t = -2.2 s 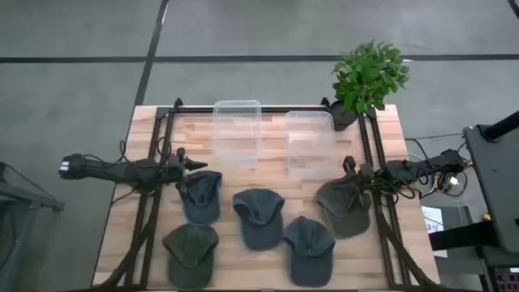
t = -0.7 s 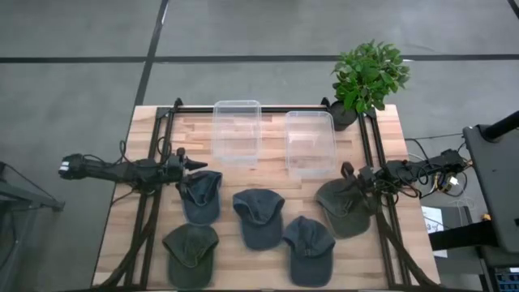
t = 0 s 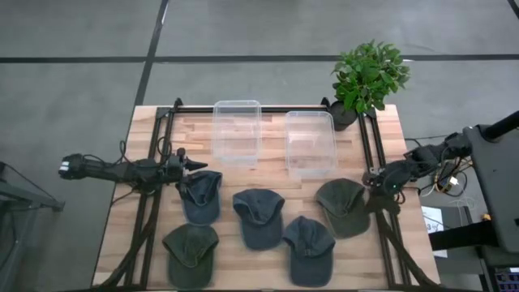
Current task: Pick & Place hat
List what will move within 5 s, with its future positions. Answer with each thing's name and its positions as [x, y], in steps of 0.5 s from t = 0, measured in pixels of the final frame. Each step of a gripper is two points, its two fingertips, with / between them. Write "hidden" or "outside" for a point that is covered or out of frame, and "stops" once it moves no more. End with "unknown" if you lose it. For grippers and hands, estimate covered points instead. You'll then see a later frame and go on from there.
robot's right gripper: [365, 213]/[365, 213] [365, 214]/[366, 213] [365, 216]/[366, 212] [359, 215]/[363, 207] [362, 218]/[366, 212] [358, 214]/[365, 208] [362, 219]/[370, 214] [360, 217]/[368, 212] [362, 218]/[370, 213] [359, 215]/[367, 210] [354, 215]/[362, 210]

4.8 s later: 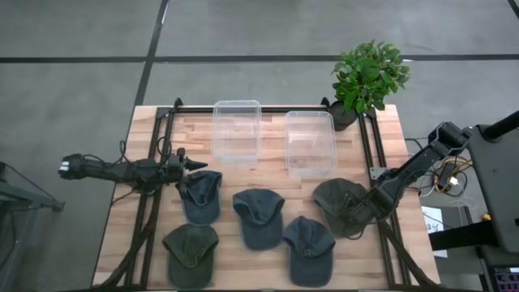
olive green cap: [341, 207] [340, 207] [343, 207] [346, 208] [349, 208] [338, 199] [344, 206] [355, 215] [344, 185] [333, 154] [325, 132]
robot's right gripper: [355, 216]/[363, 211] [355, 213]/[362, 209] [358, 211]/[359, 210] [362, 213]/[362, 212] [368, 209]/[368, 209] [370, 197]/[370, 197] [346, 197]/[346, 196] [364, 209]/[363, 209] [346, 194]/[346, 193] [334, 166]/[334, 166] [342, 149]/[342, 149]

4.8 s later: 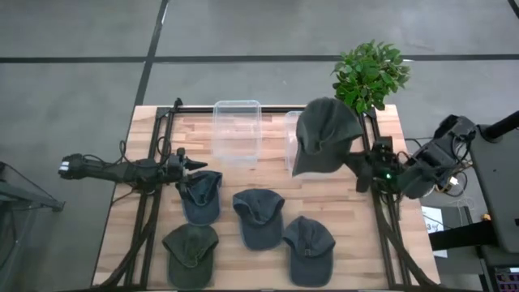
olive green cap: [326, 135] [324, 127] [320, 121] [311, 124] [311, 132] [310, 142] [308, 148] stops
robot's left gripper: [208, 167]/[209, 175] [208, 167]/[209, 175] [208, 167]/[209, 175] [208, 167]/[209, 175] [208, 167]/[209, 175] [208, 167]/[209, 175] [208, 167]/[209, 175] [209, 171]/[209, 180] [208, 172]/[207, 182] [210, 183]/[207, 193] [189, 230]/[185, 240]
robot's right gripper: [338, 153]/[338, 153] [345, 140]/[345, 140] [337, 137]/[338, 136] [330, 135]/[330, 135] [327, 145]/[327, 145] [327, 149]/[328, 149] [325, 148]/[330, 147] [322, 150]/[326, 147] [339, 155]/[341, 153] [334, 161]/[336, 158] [334, 161]/[335, 158]

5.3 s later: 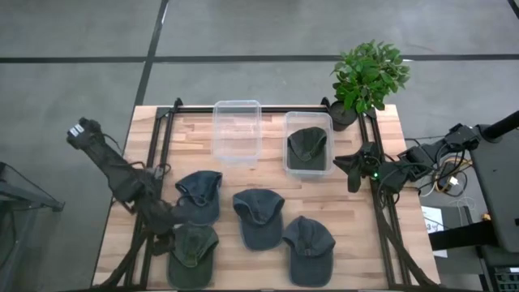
robot's left gripper: [173, 241]/[174, 250] [164, 245]/[172, 248] [167, 247]/[175, 249] [162, 251]/[171, 255] [165, 254]/[174, 258] [167, 255]/[175, 259] [169, 256]/[177, 261] [171, 258]/[178, 262] [177, 258]/[178, 258] [172, 266]/[172, 266] [165, 263]/[165, 263]

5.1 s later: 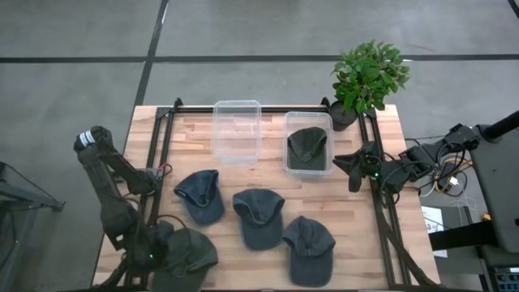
dark green cap: [184, 263] [204, 232] [210, 213] [210, 206] [221, 197] [256, 166] [271, 145] [278, 132] [279, 127] stops
robot's left gripper: [165, 265]/[165, 265] [191, 239]/[191, 239] [200, 218]/[200, 218] [200, 221]/[200, 221] [215, 202]/[215, 202] [245, 174]/[245, 174] [256, 155]/[256, 155] [260, 141]/[260, 141] [259, 136]/[259, 136] stops
robot's right gripper: [333, 160]/[335, 158] [333, 160]/[335, 158] [333, 160]/[335, 158] [333, 160]/[334, 158] [333, 160]/[334, 158] [330, 171]/[329, 167] [322, 175]/[322, 169] [315, 162]/[319, 152] [303, 150]/[310, 140] [295, 138]/[302, 129] [303, 132]/[304, 130]

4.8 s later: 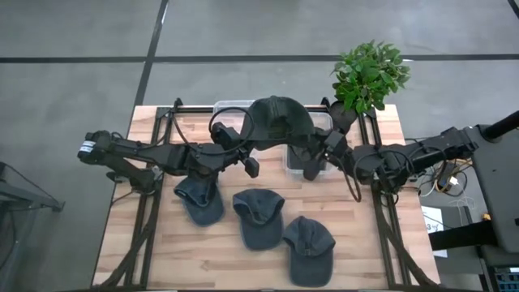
dark green cap: [278, 124] [279, 126] [280, 128] [280, 128] [279, 127] [279, 126] [280, 125] [289, 128] [302, 134] [319, 151] [348, 172]
robot's left gripper: [259, 135]/[259, 135] [260, 137]/[261, 138] [264, 146]/[265, 147] [263, 144]/[264, 146] [261, 142]/[262, 143] [260, 138]/[261, 139] [260, 138]/[261, 139] [252, 133]/[259, 142] [227, 132]/[233, 141] [219, 146]/[222, 155] [220, 151]/[223, 160]
robot's right gripper: [300, 135]/[304, 129] [304, 131]/[304, 131] [306, 130]/[306, 130] [305, 131]/[305, 131] [305, 131]/[305, 131] [305, 131]/[305, 131] [306, 131]/[306, 131] [309, 129]/[309, 129] [330, 128]/[330, 128] [338, 149]/[338, 149] [376, 170]/[376, 170]

